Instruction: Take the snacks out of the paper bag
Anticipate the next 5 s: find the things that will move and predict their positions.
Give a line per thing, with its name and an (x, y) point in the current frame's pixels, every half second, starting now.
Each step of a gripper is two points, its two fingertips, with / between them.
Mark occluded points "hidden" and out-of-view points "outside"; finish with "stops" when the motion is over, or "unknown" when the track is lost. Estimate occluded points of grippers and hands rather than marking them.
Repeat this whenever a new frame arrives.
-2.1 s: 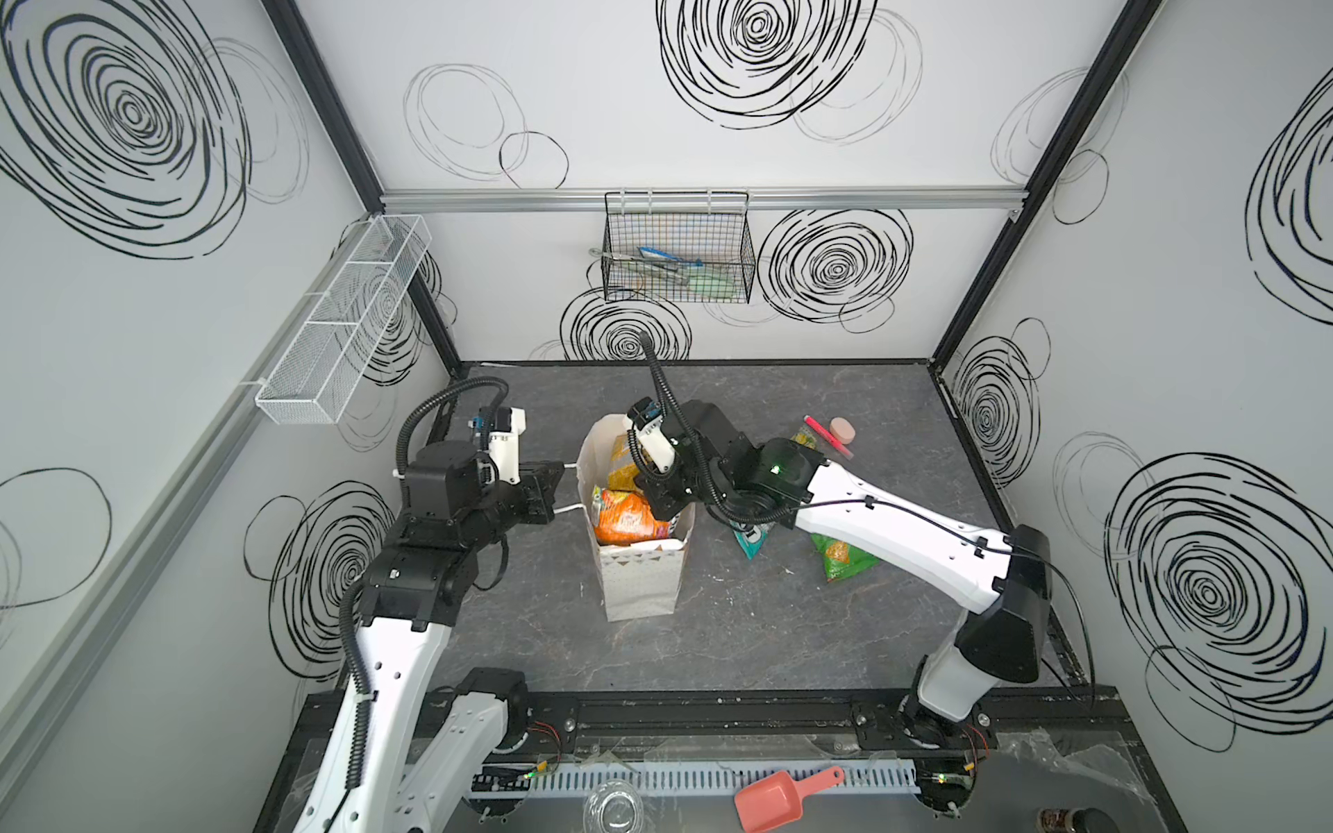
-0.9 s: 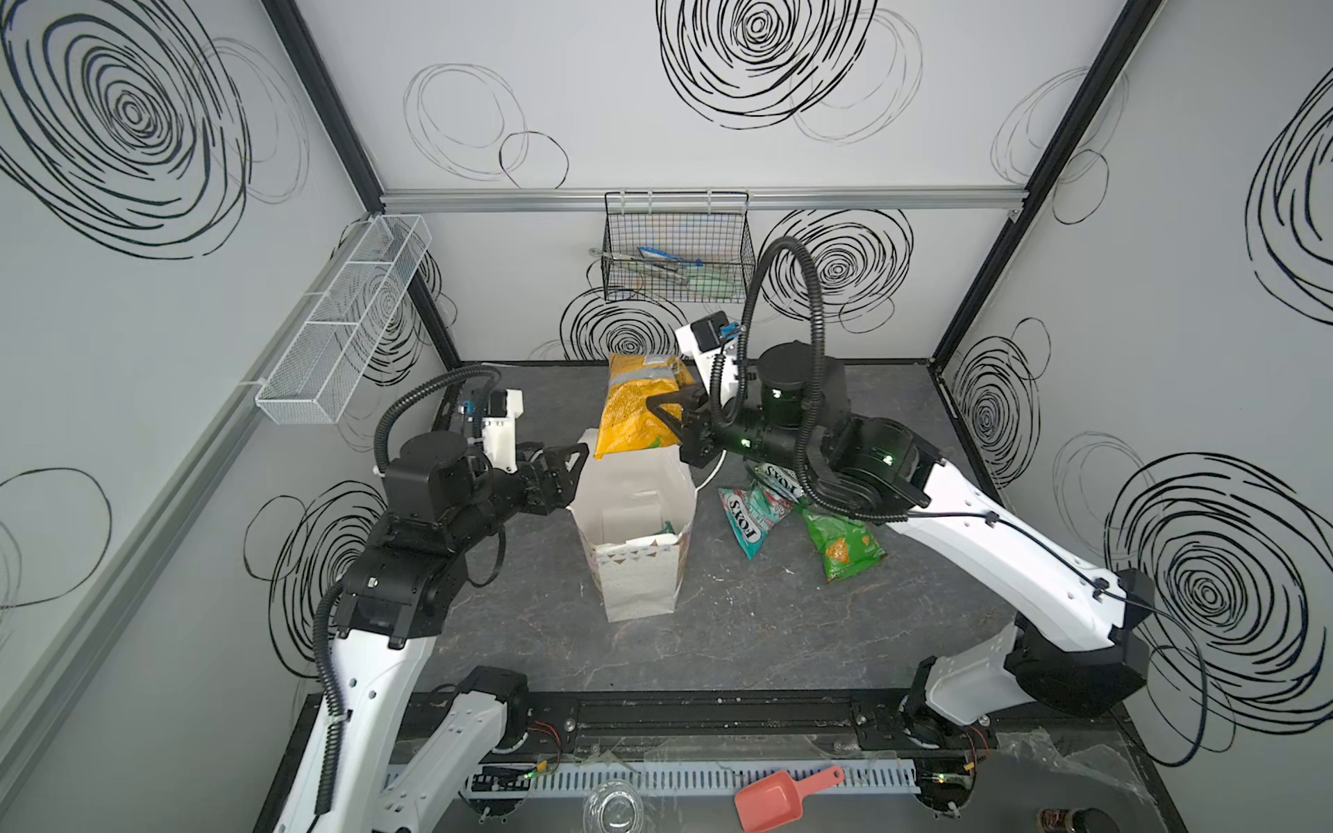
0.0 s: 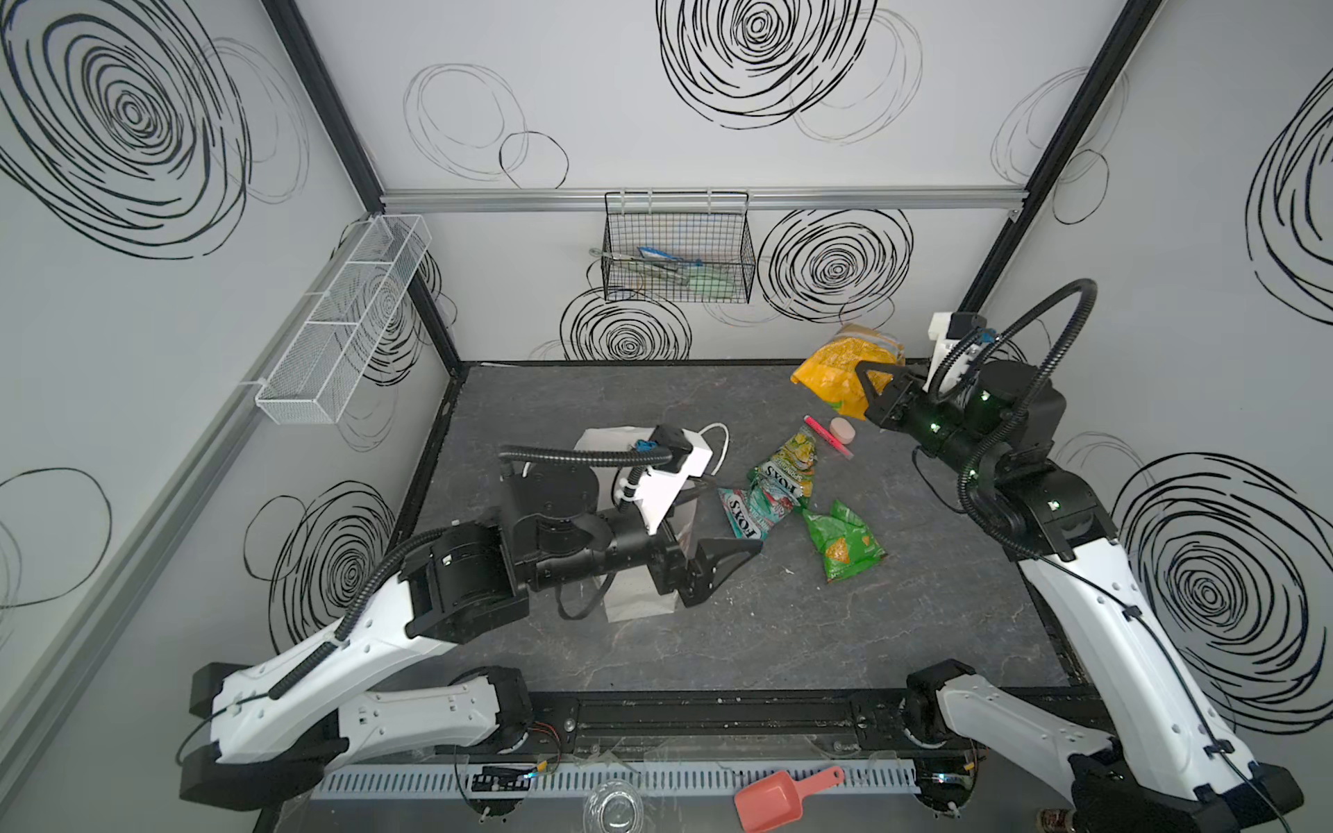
yellow snack pouch: (846, 371) (808, 502) (804, 527) stops
robot's left gripper: (720, 482)/(759, 545) (774, 526)/(809, 604) (766, 516)/(804, 592) (752, 503)/(793, 578) (642, 431)/(699, 470) (513, 435)/(569, 434) (557, 469)/(560, 469) stops
robot's right gripper: (857, 367)/(858, 367) (813, 491)/(814, 491) (799, 519)/(803, 521) (786, 515)/(822, 530) (780, 423)/(818, 428) (710, 382)/(753, 357) (609, 442)/(654, 396) (605, 493)/(637, 460) (614, 529)/(642, 498) (617, 547)/(645, 517) (625, 559)/(653, 532)

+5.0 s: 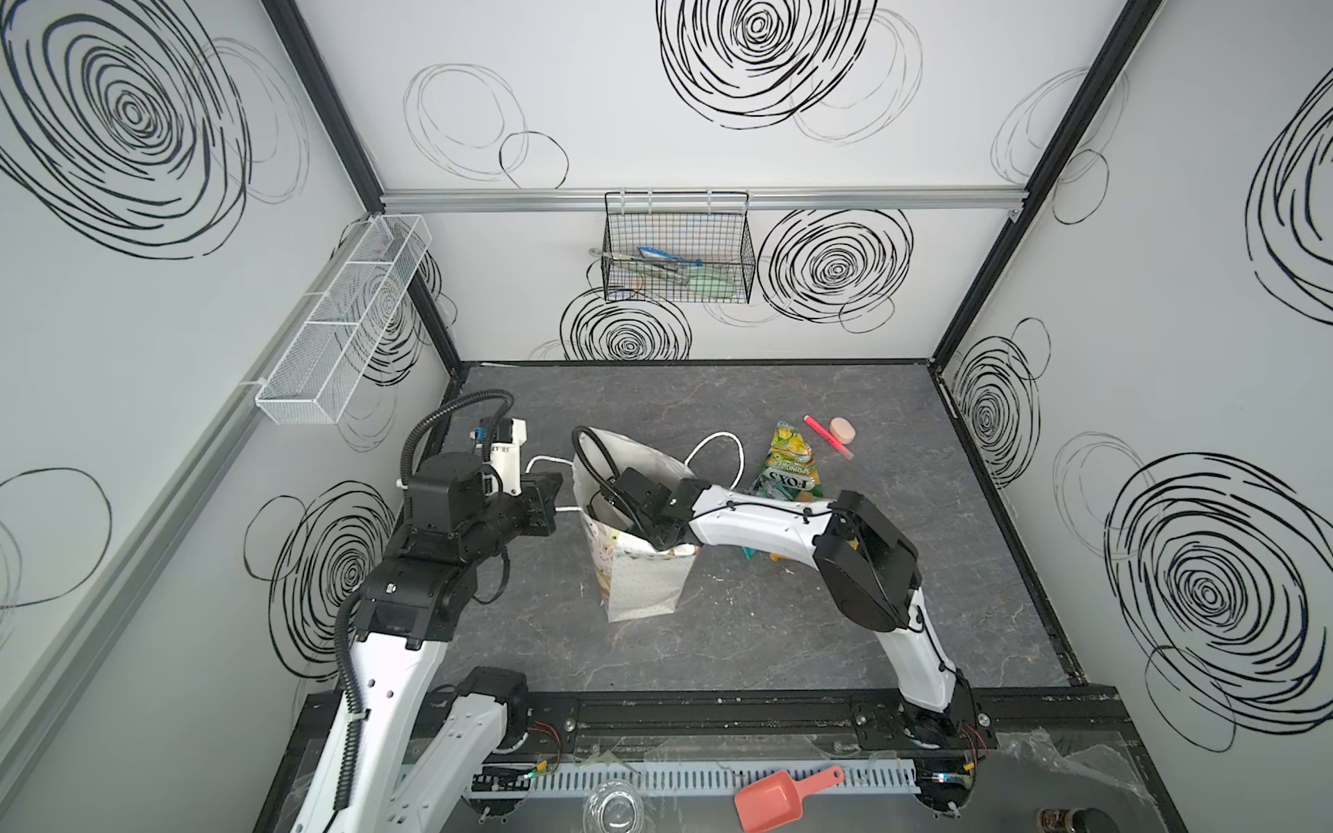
teal snack pouch: hidden hidden hidden (635, 533) (635, 507) (630, 489) (621, 445) (667, 362) (737, 336) (750, 396) (739, 439)
robot's left gripper: (562, 476)/(562, 476) (564, 477)/(564, 477) (564, 478)/(564, 478) (564, 478)/(564, 478) (564, 478)/(565, 478) (553, 473)/(580, 474) (526, 423)/(568, 428) (553, 412)/(596, 431) (658, 447)/(692, 494) (723, 496)/(763, 566) (707, 488)/(753, 552)
robot's right gripper: (625, 559)/(653, 532) (633, 552)/(635, 550) (629, 544)/(631, 543) (625, 500)/(626, 499) (629, 470)/(630, 469) (624, 459)/(626, 458) (617, 413)/(619, 412) (667, 313)/(669, 313) (775, 276)/(776, 276) (757, 362)/(758, 363) (739, 418)/(740, 418)

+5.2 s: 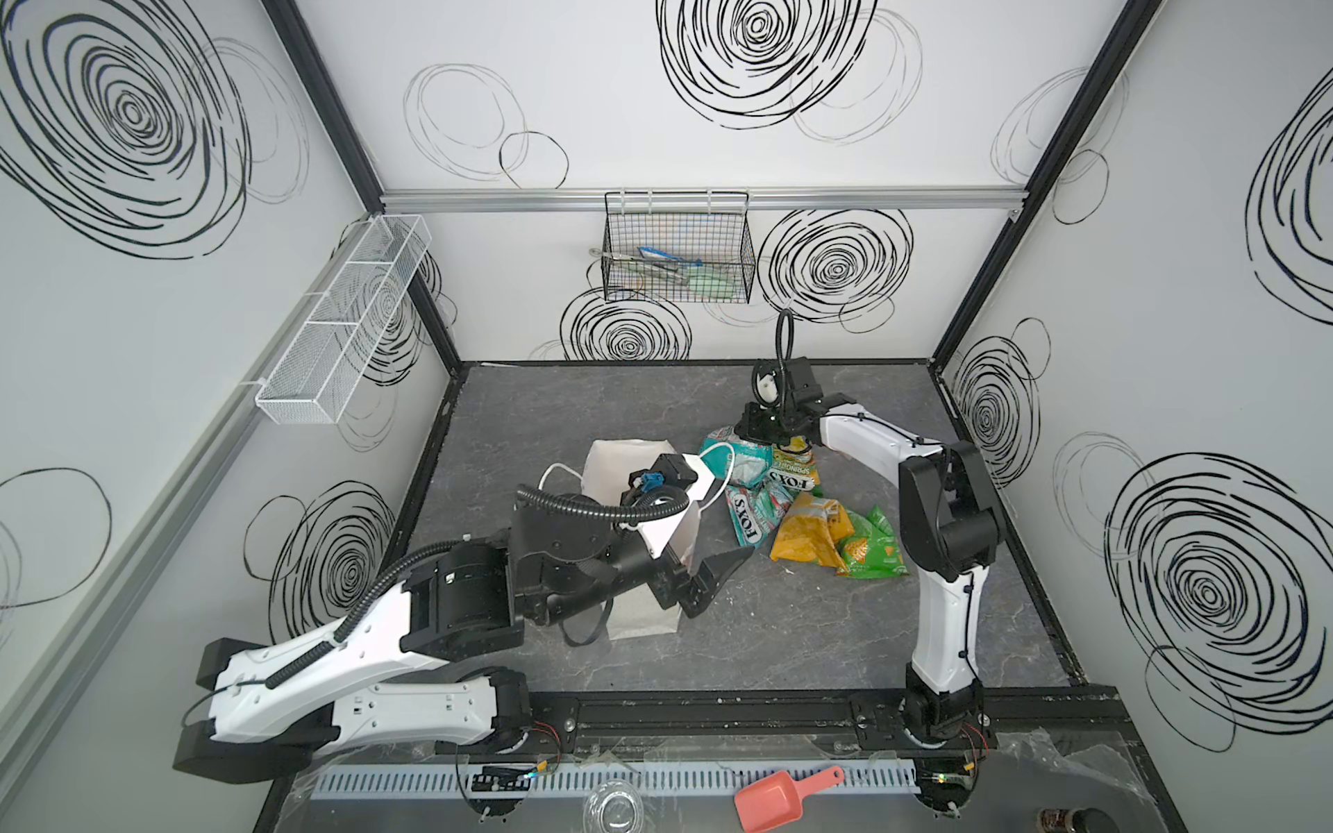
robot's left gripper: (704, 486)/(751, 549) (691, 479)/(742, 538) (575, 435)/(638, 456) (546, 454)/(591, 455) (572, 464)/(577, 464) stops
robot's right gripper: (735, 429)/(737, 430) (727, 421)/(748, 425) (738, 347)/(782, 343) (672, 376)/(715, 342) (591, 476)/(632, 425) (608, 507)/(640, 469) (621, 536)/(648, 501) (617, 577)/(649, 533) (629, 602)/(662, 559) (629, 602)/(647, 582) (632, 571)/(636, 567)

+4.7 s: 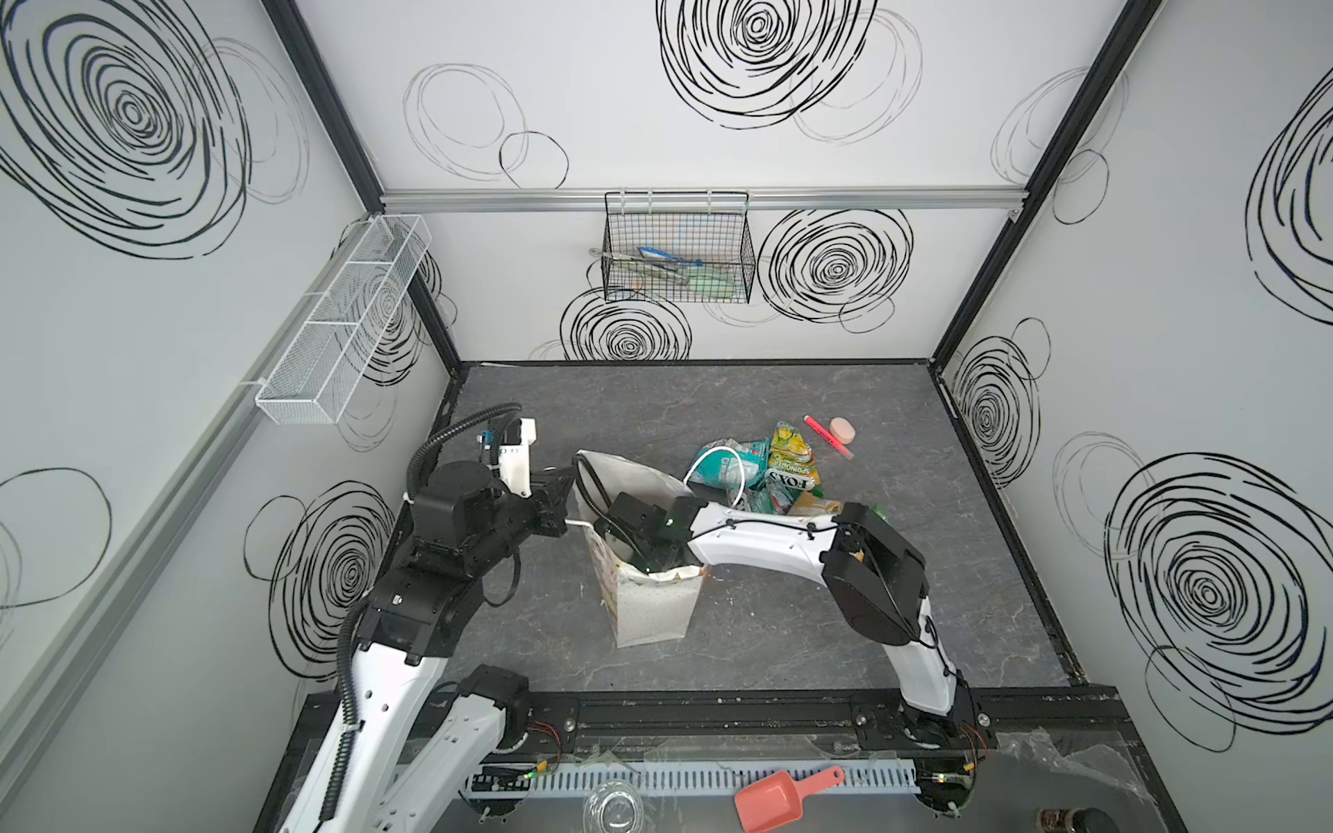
orange multicolored candy packet: hidden hidden (643, 541) (638, 522) (635, 504) (625, 455) (683, 432) (786, 426) (868, 430) (862, 454) (856, 477)
robot's left gripper: (576, 470)/(576, 470) (575, 467)/(576, 467) (577, 468)/(577, 468) (571, 467)/(582, 468) (556, 466)/(591, 469) (540, 448)/(588, 454) (549, 438)/(595, 449) (630, 467)/(673, 497) (685, 501)/(733, 555) (659, 489)/(709, 538) (658, 488)/(711, 534)
robot's right gripper: (633, 591)/(641, 583) (630, 555)/(633, 552) (618, 518)/(621, 515) (617, 497)/(620, 494) (613, 473)/(616, 471) (605, 438)/(609, 436) (639, 332)/(643, 331) (825, 308)/(828, 309) (881, 416)/(883, 418) (853, 460)/(856, 463) (843, 451)/(864, 471)

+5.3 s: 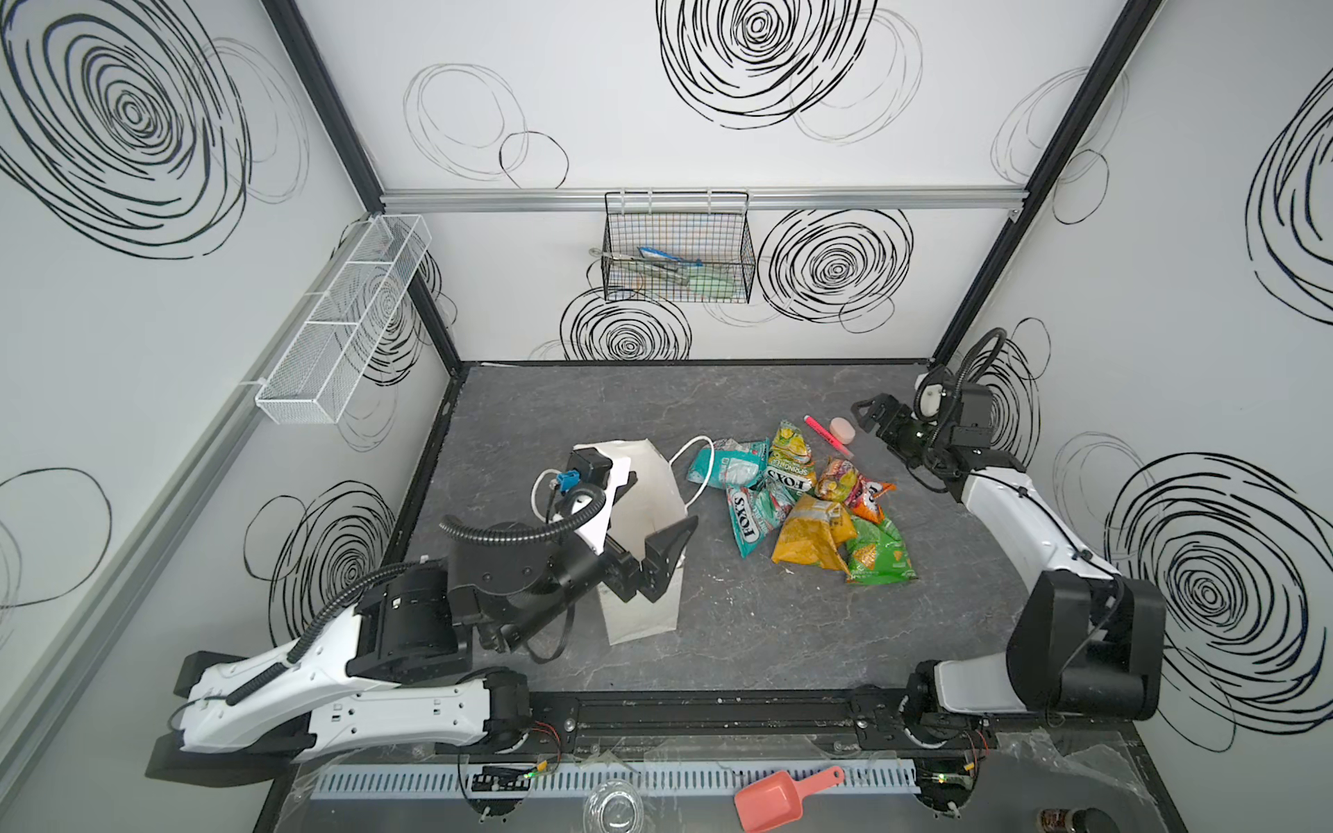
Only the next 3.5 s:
robot's left gripper: (638, 476)/(694, 518) (566, 442)/(630, 462) (556, 450)/(614, 462) (528, 450)/(585, 449) (446, 451)/(501, 427) (497, 509)/(549, 499) (504, 495)/(554, 490) (506, 482)/(556, 477)
robot's right gripper: (851, 407)/(882, 432) (786, 350)/(820, 351) (681, 370)/(716, 340) (635, 386)/(680, 350) (812, 360)/(860, 371) (860, 473)/(909, 489) stops

